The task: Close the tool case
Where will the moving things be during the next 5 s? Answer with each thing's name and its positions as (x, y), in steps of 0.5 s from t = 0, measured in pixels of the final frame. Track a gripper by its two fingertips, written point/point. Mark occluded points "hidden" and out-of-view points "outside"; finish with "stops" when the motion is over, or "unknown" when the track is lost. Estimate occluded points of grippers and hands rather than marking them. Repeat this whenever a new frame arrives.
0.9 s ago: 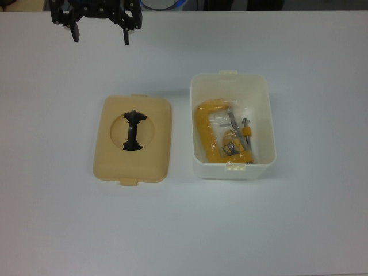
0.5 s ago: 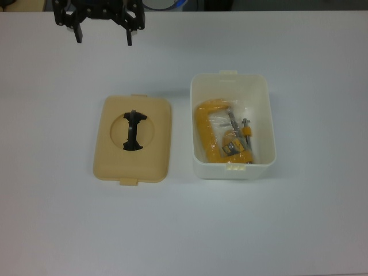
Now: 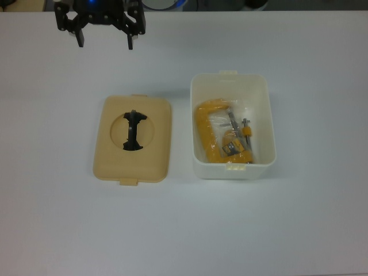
tan case lid with black handle: (133, 139) (133, 139) (133, 139) (133, 139) (133, 139) (133, 139) (133, 139) (119, 119) (120, 108) (162, 104) (206, 101)
gripper: (84, 44)/(129, 47) (93, 67)/(134, 68) (107, 98)/(145, 99) (119, 120)/(155, 120) (121, 123)/(154, 124) (126, 124)/(146, 125) (133, 125)/(137, 125) (113, 102)/(117, 103) (113, 84)/(118, 85) (161, 81)/(166, 81) (212, 77)/(217, 76)

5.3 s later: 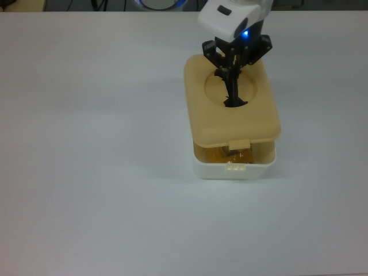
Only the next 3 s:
tan case lid with black handle: (232, 99) (231, 103) (225, 103) (216, 103) stops
gripper: (229, 77)/(234, 76) (229, 82)/(234, 81) (227, 84)/(240, 84) (216, 80)/(253, 81) (208, 81)/(249, 82) (176, 67)/(217, 71) (122, 55)/(164, 61)

